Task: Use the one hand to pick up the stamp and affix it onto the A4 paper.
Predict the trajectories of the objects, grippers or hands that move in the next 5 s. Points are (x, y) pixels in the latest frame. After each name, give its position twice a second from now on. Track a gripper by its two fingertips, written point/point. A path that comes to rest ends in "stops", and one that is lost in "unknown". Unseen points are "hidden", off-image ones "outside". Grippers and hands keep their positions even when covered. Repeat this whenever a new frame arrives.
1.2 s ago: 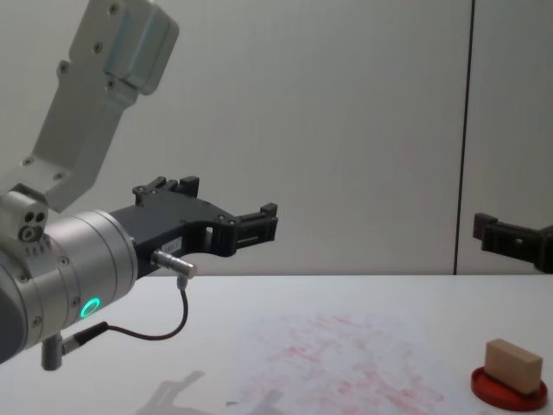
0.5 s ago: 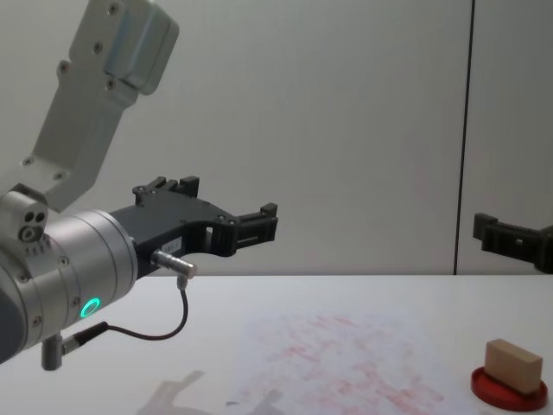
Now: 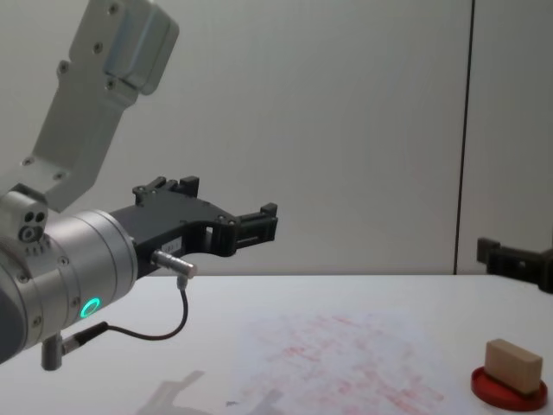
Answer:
wooden block stamp: (512, 367) (512, 367) (512, 367) (512, 367) (509, 359) (490, 324) (444, 313) (407, 321) (398, 347) (388, 373) (391, 391)
robot's right gripper: (481, 249)/(551, 234) (482, 300)/(548, 280) (478, 341)/(542, 320) (483, 359)/(528, 342) (504, 360)/(520, 354) (492, 323)/(507, 317) (432, 294)/(446, 288) (392, 319)/(406, 313) (377, 349)/(390, 341) (379, 370)/(392, 362) (385, 385)/(398, 377)

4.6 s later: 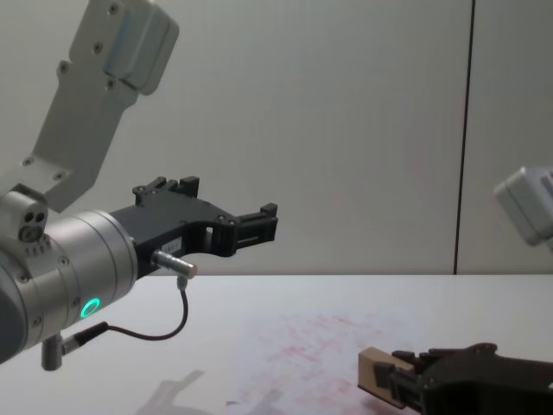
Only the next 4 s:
wooden block stamp: (386, 378) (392, 394) (392, 396) (413, 351) (446, 301) (487, 318) (506, 354) (512, 365) (512, 366)
robot's right gripper: (380, 372)/(393, 364) (386, 388)/(398, 379) (387, 395)/(400, 387) (392, 367)/(405, 359) (439, 292)/(452, 287) (484, 308)/(497, 303) (501, 353)/(514, 347) (501, 368)/(517, 360) (481, 364)/(525, 344)

